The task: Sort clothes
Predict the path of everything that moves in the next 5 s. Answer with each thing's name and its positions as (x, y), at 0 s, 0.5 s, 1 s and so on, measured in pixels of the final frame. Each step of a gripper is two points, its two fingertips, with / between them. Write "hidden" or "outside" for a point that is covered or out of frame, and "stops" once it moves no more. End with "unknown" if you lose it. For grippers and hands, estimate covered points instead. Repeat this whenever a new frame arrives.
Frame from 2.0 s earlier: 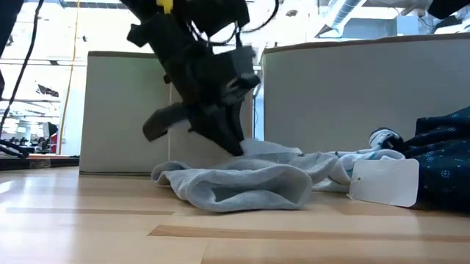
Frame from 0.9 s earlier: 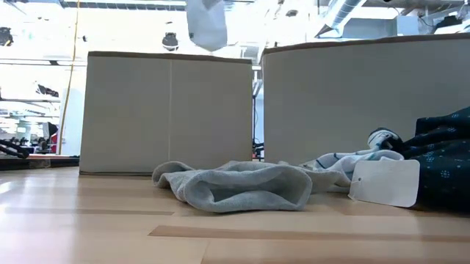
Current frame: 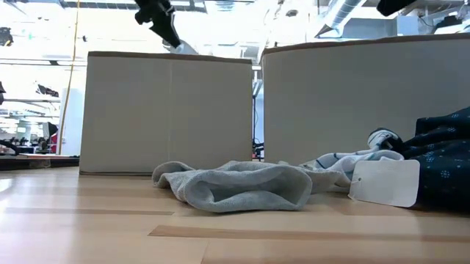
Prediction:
white sock: (320, 173) (320, 173) (320, 173) (320, 173) (319, 174) (309, 109) (284, 141) (267, 177) (267, 177) (264, 177) (262, 177)
striped white sock with tag: (367, 168) (367, 168) (367, 168) (368, 170) (374, 177) (378, 103) (385, 140) (389, 182) (389, 182) (378, 182) (372, 183)
gray sock: (243, 186) (243, 186) (243, 186) (243, 186) (243, 186) (242, 187) (234, 189) (228, 190) stops
left gripper: (176, 48)/(181, 44) (153, 70)/(167, 69) (162, 62)/(172, 59) (179, 24)/(183, 20) (183, 12)/(186, 8) outside outside outside outside (168, 7)/(173, 4) (168, 6)/(173, 3)
right gripper: (386, 16)/(377, 9) (372, 26)/(364, 18) (356, 120)/(344, 112) (318, 161)/(327, 157) (331, 176)/(330, 171) (334, 93)/(329, 87) (339, 71)/(332, 57) (333, 77)/(324, 52) (315, 118)/(303, 96) (295, 174)/(285, 160) (289, 189)/(281, 179)

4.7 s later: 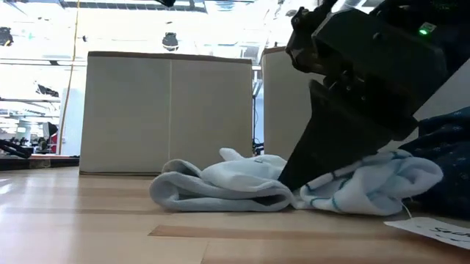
white sock: (261, 177) (263, 177) (264, 177) (264, 179) (266, 177) (258, 140) (259, 102) (259, 99) (260, 101) (257, 89) (249, 60)
striped white sock with tag: (370, 183) (373, 183) (377, 183) (377, 183) (379, 182) (380, 181) (380, 181) (383, 180) (386, 179) (384, 180) (380, 184)
left gripper: (168, 7)/(173, 4) (168, 6)/(173, 3) (168, 6)/(173, 3) (167, 6)/(173, 3) (168, 5)/(173, 2) outside (273, 3)/(257, 0) outside outside outside outside
right gripper: (285, 195)/(277, 185) (291, 184)/(283, 175) (298, 174)/(289, 165) (298, 181)/(287, 171) (298, 177)/(290, 169) (274, 84)/(267, 77) (276, 13)/(268, 11) outside outside outside (370, 8)/(364, 4)

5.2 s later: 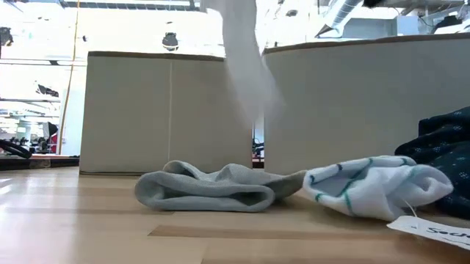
white sock: (246, 48) (218, 7) (179, 32) (169, 51) hidden hidden hidden hidden hidden hidden hidden
left gripper: outside outside outside (175, 32)/(179, 28) (162, 54)/(171, 52) (160, 66)/(170, 63) (175, 41)/(182, 37) outside outside outside outside
right gripper: (370, 8)/(364, 4) (424, 41)/(414, 33) (444, 40)/(434, 32) (441, 40)/(431, 32) (433, 40)/(423, 32) (426, 40)/(416, 32) (407, 38)/(397, 29) (357, 34)/(349, 25) (342, 58)/(333, 51) (375, 141)/(348, 136) (397, 190)/(368, 180)

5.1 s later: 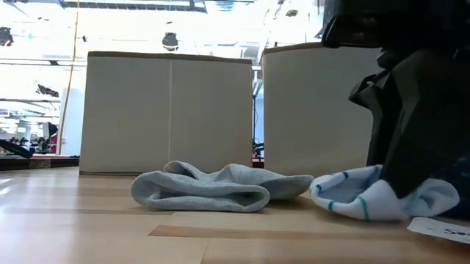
striped white sock with tag: (383, 194) (357, 100) hidden hidden hidden hidden hidden hidden hidden hidden hidden
left gripper: outside outside outside outside outside outside outside outside (170, 95)/(184, 94) (170, 94)/(184, 92) (169, 83)/(183, 81)
right gripper: (400, 198)/(372, 186) (376, 89)/(363, 82) outside outside outside outside outside outside (297, 37)/(290, 29) (271, 101)/(275, 98) (239, 175)/(246, 173)

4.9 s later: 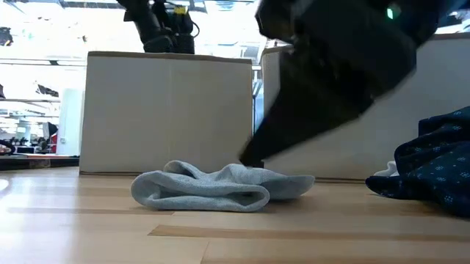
gray sock: (216, 188) (222, 156) (271, 69) (327, 13) (373, 31) (386, 32) hidden hidden hidden hidden hidden
dark blue patterned shirt: (438, 164) (438, 164) (438, 164) (438, 164) (438, 164) (438, 164) (438, 166) (436, 171) (435, 175) (434, 177) (437, 152)
left gripper: (170, 92)/(185, 91) (159, 40)/(176, 37) (160, 8)/(180, 5) (225, 20)/(236, 15) (344, 36)/(348, 29) (444, 103)/(453, 92) (469, 139)/(469, 121) (469, 158)/(469, 139) (469, 176)/(469, 160) (469, 187)/(469, 177) (469, 89)/(469, 83)
right gripper: (245, 166)/(260, 167) (240, 151)/(232, 143) (260, 87)/(254, 79) outside (358, 37)/(352, 34) (380, 35)/(369, 32) outside outside outside outside outside

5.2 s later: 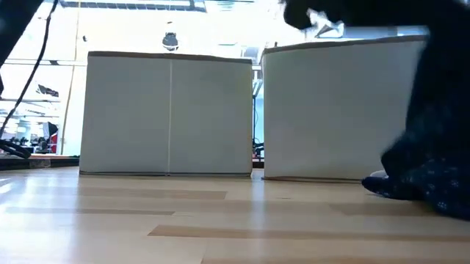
dark blue patterned shirt: (439, 136) (410, 115) (379, 103) (344, 103) (308, 103) (339, 106) (358, 99) (358, 109) (358, 109) (362, 109) (367, 108)
striped white sock: (395, 176) (351, 166) (310, 162) (274, 168) (238, 173) stops
cardboard box: (167, 115) (167, 115) (167, 115) (167, 115) (167, 115) (167, 115) (167, 115) (167, 115) (167, 115) (175, 115) (180, 114)
left gripper: (469, 22)/(469, 16) outside outside outside outside outside outside (257, 56)/(268, 51) (248, 64)/(263, 53) (282, 56)/(290, 48) (309, 41)/(313, 36)
right gripper: outside outside outside outside outside outside (317, 38)/(310, 34) (316, 62)/(308, 57) (344, 65)/(329, 60) outside outside

